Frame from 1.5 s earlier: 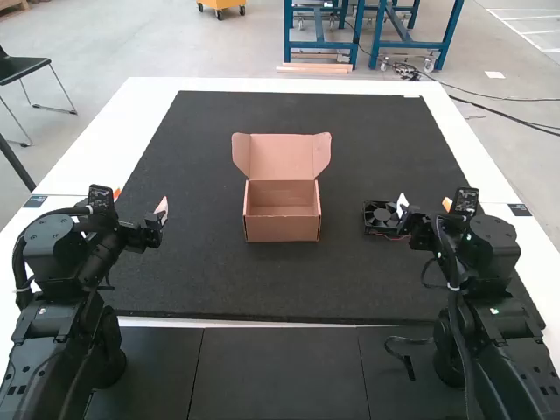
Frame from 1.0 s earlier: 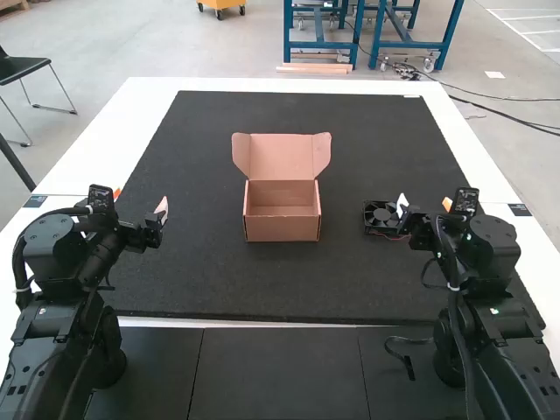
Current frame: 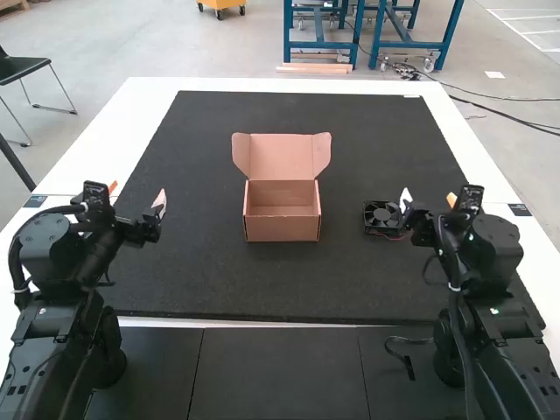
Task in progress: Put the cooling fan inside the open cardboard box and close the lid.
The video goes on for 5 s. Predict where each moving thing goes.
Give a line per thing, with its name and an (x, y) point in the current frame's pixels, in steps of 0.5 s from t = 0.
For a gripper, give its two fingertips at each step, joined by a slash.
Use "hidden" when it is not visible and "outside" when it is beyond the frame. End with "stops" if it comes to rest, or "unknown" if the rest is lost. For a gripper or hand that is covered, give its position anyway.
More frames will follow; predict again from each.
robot's left gripper: (117, 187)/(162, 194) (105, 164)/(151, 166) (106, 101)/(152, 98) (190, 133)/(226, 137) (204, 160)/(239, 170) (194, 162)/(229, 176) (188, 156)/(222, 174) (191, 147)/(225, 165) (191, 147)/(225, 164) (191, 140)/(226, 157) (193, 139)/(227, 155)
robot's right gripper: (406, 194)/(448, 197) (426, 161)/(472, 167) (439, 105)/(488, 118) (427, 117)/(475, 126) (413, 157)/(456, 161) (419, 193)/(459, 195) (405, 202)/(440, 206) (398, 208)/(432, 213) (397, 211)/(430, 217) (401, 212)/(435, 216) (397, 214)/(430, 216)

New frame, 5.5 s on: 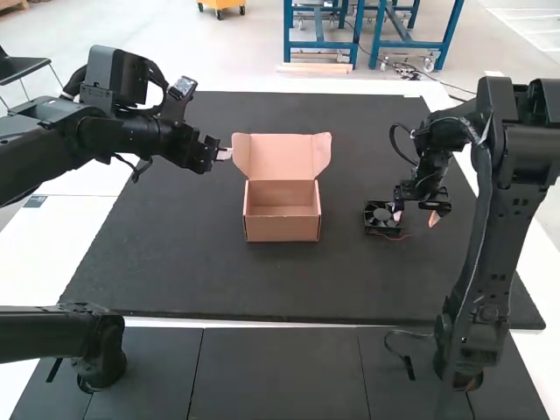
black cooling fan: (382, 218) (383, 219) (383, 218) (383, 203) (351, 205) (319, 207) (289, 208) (277, 195) (277, 193) (277, 192) (288, 187)
robot's left gripper: (193, 137)/(228, 152) (193, 138)/(228, 153) (193, 151)/(227, 166) (190, 169)/(224, 183) (187, 166)/(222, 180) (185, 166)/(221, 176) (183, 177)/(219, 187) stops
robot's right gripper: (399, 220)/(428, 221) (401, 220)/(406, 221) (400, 221)/(400, 221) (403, 203)/(403, 203) (380, 203)/(380, 203) (337, 206)/(337, 206) (308, 207)/(308, 207) (297, 198)/(297, 198) (296, 193)/(296, 193) (295, 194)/(295, 194) (307, 189)/(307, 189)

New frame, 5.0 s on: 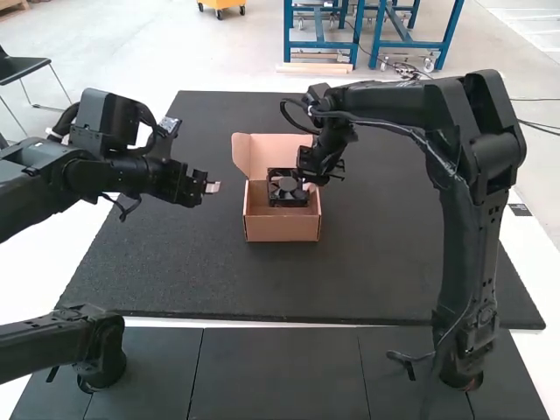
black cooling fan: (288, 187) (291, 198) (289, 203) (287, 208) stops
robot's left gripper: (179, 176)/(216, 186) (178, 178)/(214, 188) (178, 176)/(215, 186) (179, 172)/(216, 181) (181, 173)/(218, 182) (183, 157)/(221, 163) (188, 153)/(226, 158) (189, 147)/(227, 150) (191, 153)/(227, 155) (197, 147)/(233, 149) (203, 149)/(238, 152)
robot's right gripper: (307, 189)/(307, 189) (309, 198)/(309, 198) (308, 204)/(308, 204) (287, 201)/(312, 203) (297, 133)/(325, 137) (335, 136)/(365, 130) (336, 159)/(366, 152) (330, 171)/(358, 166) (326, 154)/(354, 149) (327, 153)/(355, 149) (331, 149)/(358, 145)

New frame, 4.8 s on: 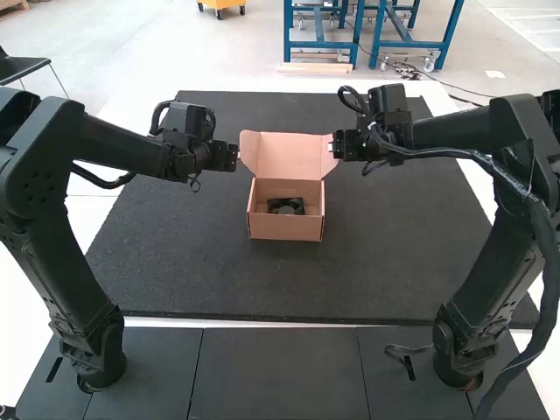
robot's left gripper: (199, 149)/(234, 152) (208, 149)/(242, 152) (213, 148)/(247, 151) (213, 148)/(247, 151) (214, 148)/(247, 151) (223, 150)/(256, 154) (221, 147)/(255, 151) (218, 142)/(252, 145) (216, 162)/(250, 163) (215, 163)/(249, 164) (213, 169)/(247, 170)
robot's right gripper: (331, 148)/(359, 145) (330, 150)/(357, 147) (331, 147)/(352, 145) (336, 147)/(343, 147) (336, 148)/(336, 148) (332, 149)/(332, 149) (324, 153)/(324, 153) (322, 157)/(322, 157) (315, 166)/(315, 166) (318, 178)/(318, 178) (318, 187)/(318, 187)

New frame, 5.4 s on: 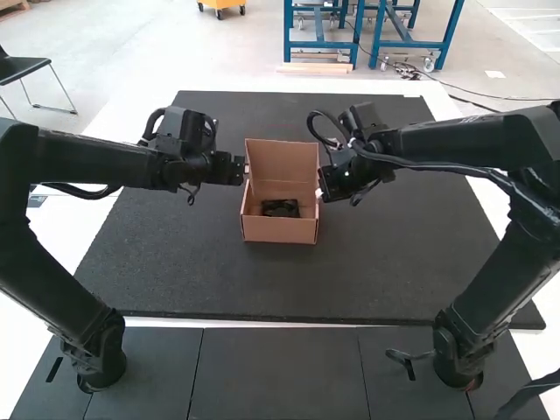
robot's left gripper: (211, 166)/(245, 168) (211, 167)/(245, 168) (208, 166)/(243, 168) (205, 170)/(240, 172) (200, 172)/(236, 174) (200, 166)/(236, 169) (200, 153)/(237, 155) (207, 129)/(243, 130) (220, 128)/(255, 130) (228, 128)/(262, 131) (225, 144)/(259, 150)
robot's right gripper: (318, 196)/(318, 196) (313, 200)/(313, 200) (309, 208)/(309, 208) (301, 226)/(301, 225) (290, 219)/(310, 214) (290, 217)/(311, 213) (298, 238)/(318, 234) (324, 191)/(347, 179) (335, 181)/(361, 169) (342, 188)/(368, 176) (341, 181)/(367, 170)

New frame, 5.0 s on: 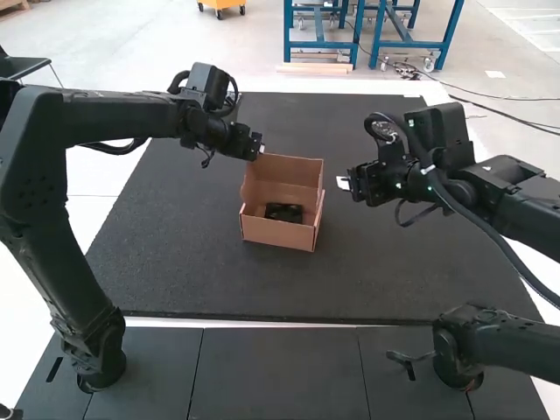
cardboard box with hinged lid: (282, 202) (282, 207) (282, 209) (282, 211) stops
robot's left gripper: (225, 144)/(259, 150) (224, 153)/(258, 160) (223, 159)/(256, 166) (218, 160)/(252, 167) (218, 172)/(252, 180) (221, 190)/(253, 199) (227, 193)/(258, 203) (228, 192)/(260, 203) (204, 124)/(242, 129) (179, 134)/(217, 136) (151, 164)/(190, 164)
robot's right gripper: (341, 181)/(367, 170) (339, 172)/(365, 162) (340, 167)/(366, 157) (340, 166)/(366, 157) (341, 166)/(367, 157) (343, 165)/(369, 157) (343, 159)/(370, 150) (346, 158)/(373, 150) (346, 140)/(379, 133) (398, 123)/(435, 123) (415, 150)/(455, 152)

